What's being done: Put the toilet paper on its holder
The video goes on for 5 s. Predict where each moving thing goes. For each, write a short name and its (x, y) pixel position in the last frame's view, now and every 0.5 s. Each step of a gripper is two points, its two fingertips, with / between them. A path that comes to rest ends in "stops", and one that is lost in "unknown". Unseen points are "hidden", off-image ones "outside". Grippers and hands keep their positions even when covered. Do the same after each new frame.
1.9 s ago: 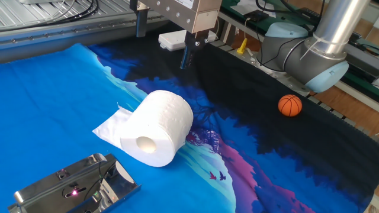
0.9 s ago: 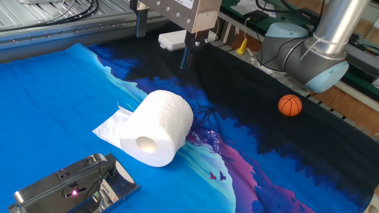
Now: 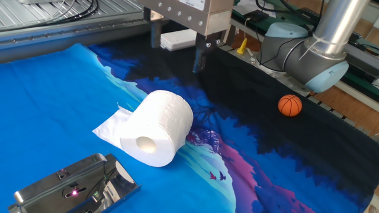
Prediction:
robot gripper: (156, 47)/(196, 72) (153, 49)/(179, 68) (151, 53)/(165, 64) (151, 58)/(156, 62) (155, 65)/(159, 68) (161, 72)/(165, 75) (167, 79)/(171, 82) (170, 83)/(174, 85) (172, 80)/(176, 82) (180, 76)/(184, 78) (185, 71)/(188, 73)

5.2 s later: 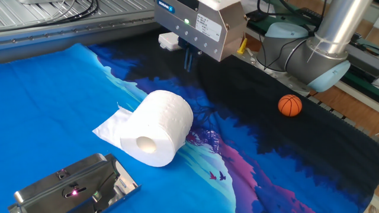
white toilet paper roll: (156, 128) (156, 128) (156, 128) (156, 128) (156, 128) (156, 128) (156, 128) (159, 126) (163, 124) (167, 122) (170, 120)
robot gripper: (185, 69)/(189, 72) (181, 73)/(184, 75) (178, 81)/(182, 83) (156, 110)/(161, 113) (135, 139)/(139, 142) (137, 151)/(141, 154) (148, 154)/(153, 157) (163, 151)/(167, 154) (177, 147)/(181, 150) (188, 143)/(192, 146) (196, 140)/(200, 143)

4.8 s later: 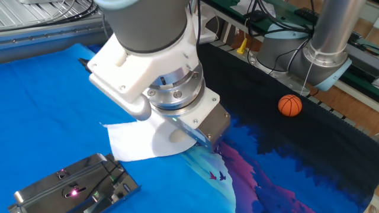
robot gripper: (194, 141)/(198, 144) (198, 138)/(202, 141) (200, 135)/(204, 138) (203, 134)/(207, 137) (205, 130)/(209, 133) (201, 125)/(205, 128) (199, 123)/(203, 126) (201, 120)/(205, 123) (191, 99)/(195, 102) (156, 103)/(160, 105) (136, 106)/(140, 108)

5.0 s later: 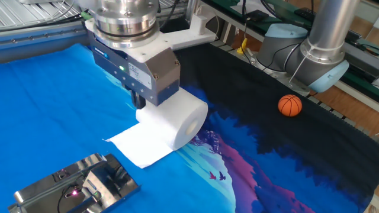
robot gripper: (136, 106)/(140, 108) (138, 104)/(156, 117) (139, 101)/(172, 125) (140, 99)/(184, 132) (140, 94)/(184, 126) (139, 93)/(183, 123) (139, 94)/(183, 125) (138, 95)/(180, 126) stops

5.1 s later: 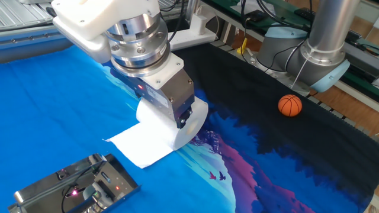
white toilet paper roll: (172, 115) (173, 114) (173, 114) (173, 115) (172, 115) (173, 115) (173, 116) (172, 117) (174, 117) (178, 116) (181, 116)
robot gripper: (139, 96)/(180, 128) (143, 99)/(177, 124) (140, 97)/(181, 126) (140, 99)/(180, 128) (140, 101)/(179, 130) (143, 99)/(183, 128) (144, 100)/(183, 129) (143, 103)/(183, 132) (145, 104)/(184, 133) (149, 104)/(188, 133) (152, 103)/(192, 132)

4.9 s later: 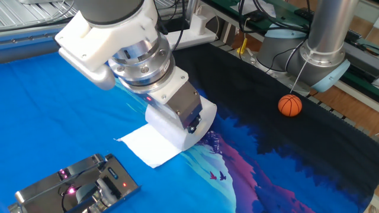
white toilet paper roll: (181, 116) (182, 115) (184, 115) (184, 115) (183, 116) (184, 116) (185, 117) (184, 115) (182, 111) (178, 101) (170, 98)
robot gripper: (152, 104)/(191, 133) (155, 99)/(195, 127) (158, 99)/(199, 127) (159, 101)/(199, 130) (158, 103)/(198, 132) (158, 104)/(199, 134) (159, 106)/(199, 135) (158, 104)/(198, 134) (156, 99)/(196, 129) (151, 89)/(191, 118) (142, 85)/(182, 115)

